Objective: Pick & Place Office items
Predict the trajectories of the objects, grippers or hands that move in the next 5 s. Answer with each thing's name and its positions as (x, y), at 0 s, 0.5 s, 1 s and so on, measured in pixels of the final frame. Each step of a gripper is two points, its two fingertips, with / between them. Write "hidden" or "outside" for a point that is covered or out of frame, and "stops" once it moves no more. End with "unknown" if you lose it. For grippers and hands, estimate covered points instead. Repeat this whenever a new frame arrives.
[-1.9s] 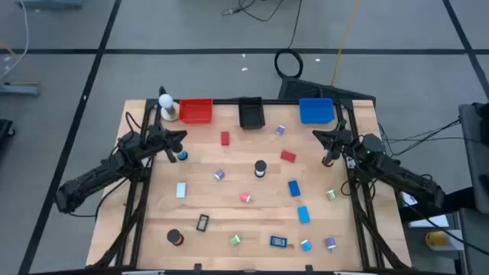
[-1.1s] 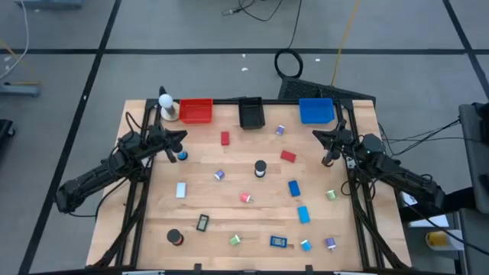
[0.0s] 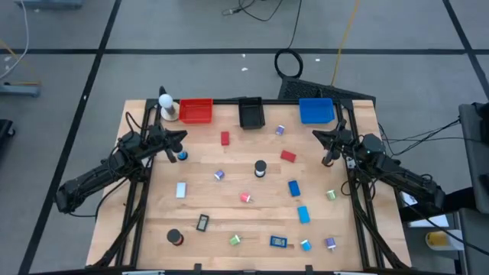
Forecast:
robot's left gripper: (187, 132)/(188, 133) (187, 132)/(188, 133) (187, 132)/(188, 133) (187, 132)/(188, 133) (187, 132)/(188, 133) (186, 130)/(187, 131) (189, 132)/(189, 132) (198, 140)/(198, 140) (204, 135)/(204, 135) (222, 139)/(222, 140) (225, 132)/(230, 137)

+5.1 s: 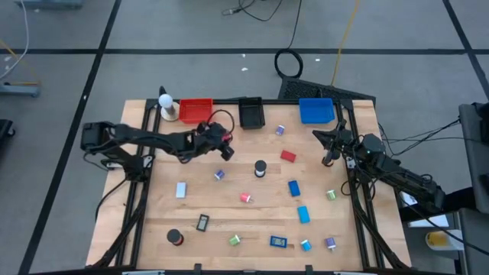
small red box: (225, 138) (225, 137) (226, 138) (227, 139) (226, 140) (223, 142) (228, 143) (233, 138) (242, 123) (251, 108) (252, 109)
robot's left gripper: (226, 132)/(232, 138) (221, 133)/(231, 139) (220, 135)/(231, 140) (219, 138)/(228, 142) (218, 140)/(223, 144) (219, 142)/(224, 147) (227, 142)/(232, 147) (232, 141)/(236, 147) (239, 117)/(244, 121) (249, 106)/(255, 108) (247, 106)/(254, 109)

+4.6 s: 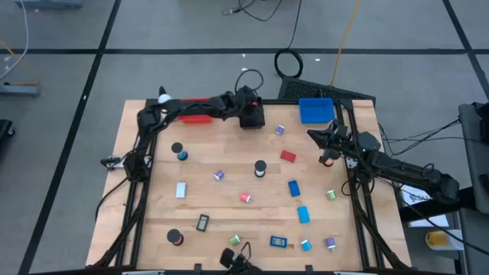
small red box: (253, 105) (252, 111) (250, 117) stops
robot's left gripper: (248, 107)/(254, 109) (245, 107)/(252, 109) (243, 107)/(252, 110) (237, 108)/(240, 111) (226, 136)/(227, 137) (215, 149)/(215, 150) (215, 147)/(215, 148) (214, 146)/(215, 147) (215, 148)/(215, 149) stops

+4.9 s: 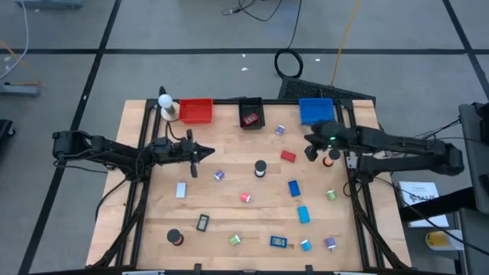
orange bottle with black cap: (331, 158) hidden hidden hidden hidden hidden hidden hidden hidden hidden (323, 105)
robot's right gripper: (305, 138)/(305, 138) (332, 149)/(336, 146) (330, 158)/(341, 149) (329, 161)/(338, 153) (322, 152)/(329, 147) (311, 139)/(317, 132) (310, 136)/(319, 127) (305, 138)/(314, 131) (303, 134)/(310, 129) (316, 100)/(325, 98) (317, 102)/(325, 99)

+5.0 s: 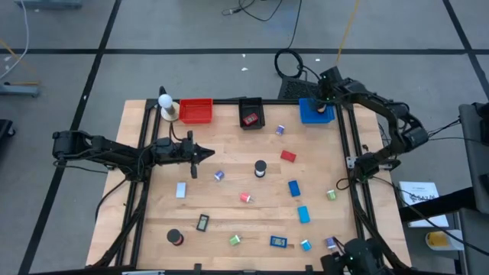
robot's left gripper: (215, 152)/(215, 153) (215, 152)/(215, 153) (215, 152)/(215, 153) (215, 152)/(215, 153) (219, 156)/(219, 157) (221, 163)/(221, 165) (220, 168)/(224, 179) (216, 170)/(221, 179) (212, 164)/(213, 170) (205, 152)/(204, 158) (204, 152)/(202, 158)
robot's right gripper: (317, 102)/(325, 99) (317, 103)/(325, 100) (317, 104)/(327, 101) (321, 94)/(331, 90) (303, 113)/(303, 113) (288, 124)/(288, 124) stops

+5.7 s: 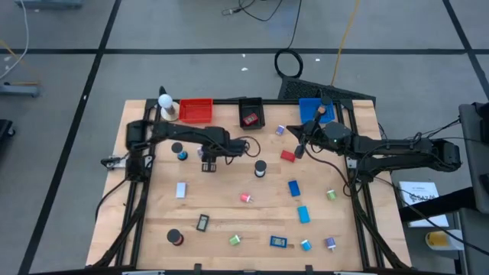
robot's left gripper: (205, 147)/(204, 155) (196, 149)/(203, 156) (193, 146)/(204, 155) (198, 149)/(205, 156) (213, 152)/(215, 161) (211, 151)/(219, 161) (213, 151)/(221, 158) (212, 150)/(219, 156) (214, 153)/(220, 159) (214, 150)/(217, 154) (235, 145)/(237, 150)

